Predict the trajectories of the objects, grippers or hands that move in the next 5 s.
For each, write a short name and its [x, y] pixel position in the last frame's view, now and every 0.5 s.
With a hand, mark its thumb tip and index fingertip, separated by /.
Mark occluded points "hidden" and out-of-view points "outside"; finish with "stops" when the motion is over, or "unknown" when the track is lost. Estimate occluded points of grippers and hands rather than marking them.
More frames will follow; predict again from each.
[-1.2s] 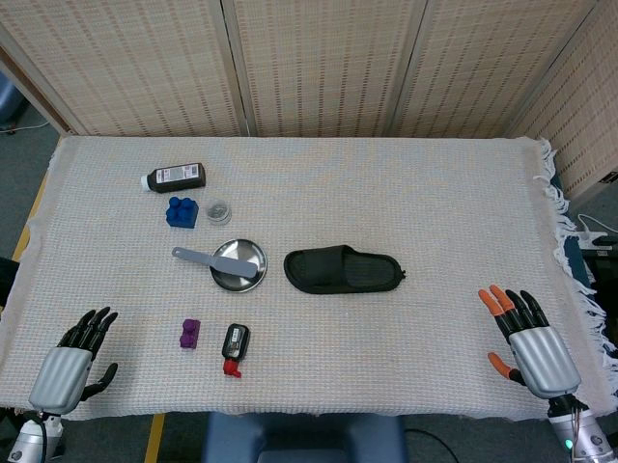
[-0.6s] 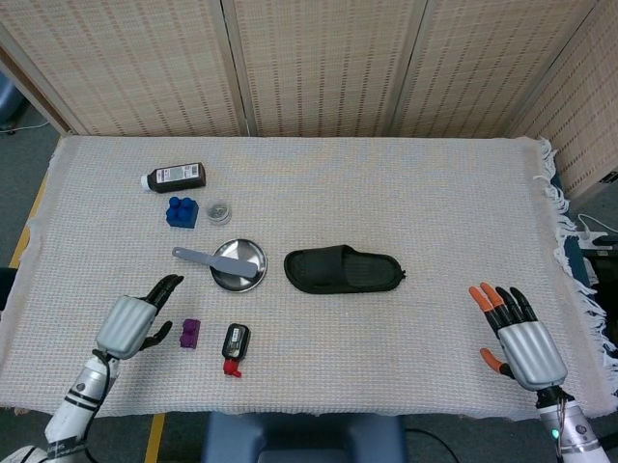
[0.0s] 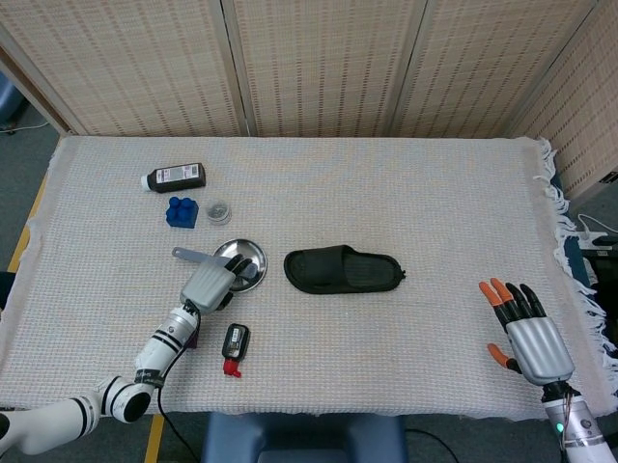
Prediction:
grey shoe brush: [216, 262] [216, 263] [215, 263] [225, 261] [250, 259] [279, 260] [293, 260] [285, 256] [296, 261] [293, 261] [276, 259]
left robot hand: [231, 294]/[250, 260] [227, 282]/[241, 254] [226, 278]/[239, 254] [238, 276]/[250, 250] [266, 273]/[276, 248] [293, 273]/[303, 250] [306, 273]/[317, 250] [299, 269]/[310, 245] [309, 274]/[318, 251] [306, 274]/[315, 252] [292, 274]/[299, 250]
right robot hand: [490, 345]/[481, 284] [491, 345]/[483, 283] [484, 343]/[475, 281] [444, 324]/[426, 275] [398, 303]/[371, 271] [393, 304]/[367, 276] [392, 305]/[365, 278] [391, 306]/[364, 279] [391, 306]/[365, 279] [393, 305]/[366, 275] [399, 301]/[371, 267]

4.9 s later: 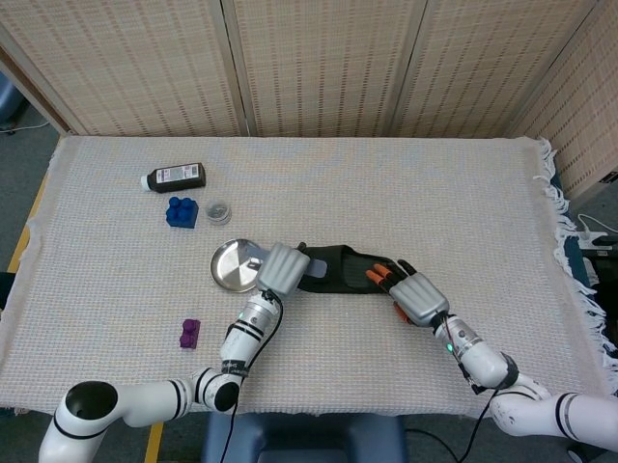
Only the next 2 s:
grey shoe brush: [287, 260] [233, 256] [221, 261] [223, 256] [225, 255]
left robot hand: [300, 274]/[309, 252] [258, 272]/[261, 244] [246, 274]/[252, 251] [254, 274]/[261, 246] [221, 299]/[231, 259]
right robot hand: [395, 304]/[367, 272] [417, 291]/[388, 249] [414, 293]/[385, 251] [420, 292]/[391, 250] [460, 317]/[441, 266]

